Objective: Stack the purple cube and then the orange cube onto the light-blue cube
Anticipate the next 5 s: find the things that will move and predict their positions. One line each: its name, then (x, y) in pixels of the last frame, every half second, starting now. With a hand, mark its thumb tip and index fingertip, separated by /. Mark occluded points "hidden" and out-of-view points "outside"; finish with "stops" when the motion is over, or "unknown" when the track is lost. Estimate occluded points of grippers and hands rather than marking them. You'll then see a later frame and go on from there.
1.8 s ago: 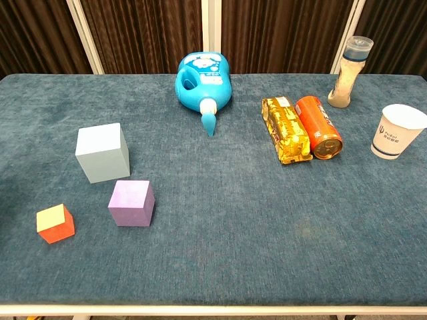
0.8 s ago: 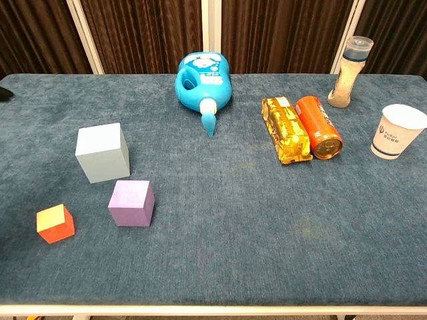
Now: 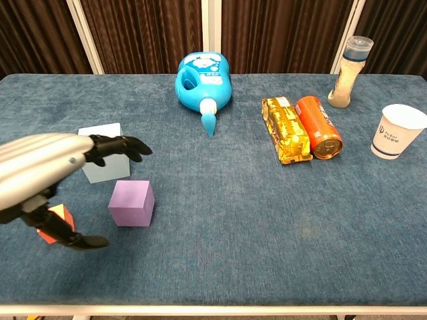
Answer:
purple cube: (131, 203) (131, 203) (131, 203) (131, 204) (130, 203) (105, 152) (104, 134) (106, 127) (97, 123) (96, 127) (95, 127)
white and black robot hand: (107, 243)/(151, 152) (121, 229)/(156, 160) (123, 227)/(154, 164) (125, 224)/(152, 169) (128, 218)/(148, 171) (102, 168)/(121, 116) (100, 147)/(122, 101) (102, 137)/(126, 99) (93, 131)/(114, 96) (93, 135)/(113, 101) (83, 131)/(110, 82)

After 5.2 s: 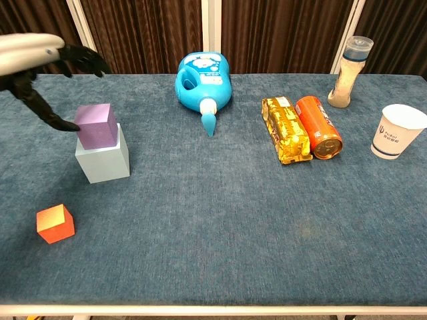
orange cube: (55, 223) (55, 223) (55, 223) (55, 223) (55, 223) (55, 223) (54, 222) (40, 212) (15, 168) (20, 80) (72, 87)
white and black robot hand: (79, 129)/(109, 71) (0, 166)/(15, 103) (7, 233)/(35, 169) (38, 242)/(64, 189) (49, 239)/(67, 188) (56, 238)/(72, 189) (58, 234)/(70, 191) (41, 220)/(51, 182) (15, 175)/(26, 137) (20, 84)/(35, 49) (73, 91)/(89, 62)

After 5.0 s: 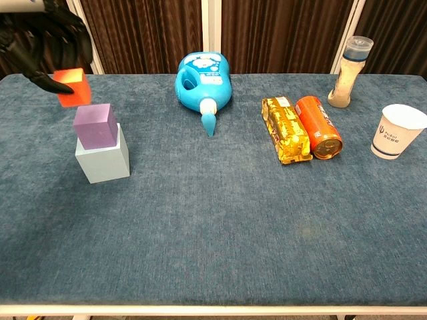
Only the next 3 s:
orange cube: (72, 87) (89, 97) (91, 99) (90, 103) stops
white and black robot hand: (73, 91)/(89, 62) (91, 102)/(107, 73) (92, 104)/(109, 75) (92, 108)/(109, 80) (93, 111)/(111, 84) (74, 117)/(112, 63) outside

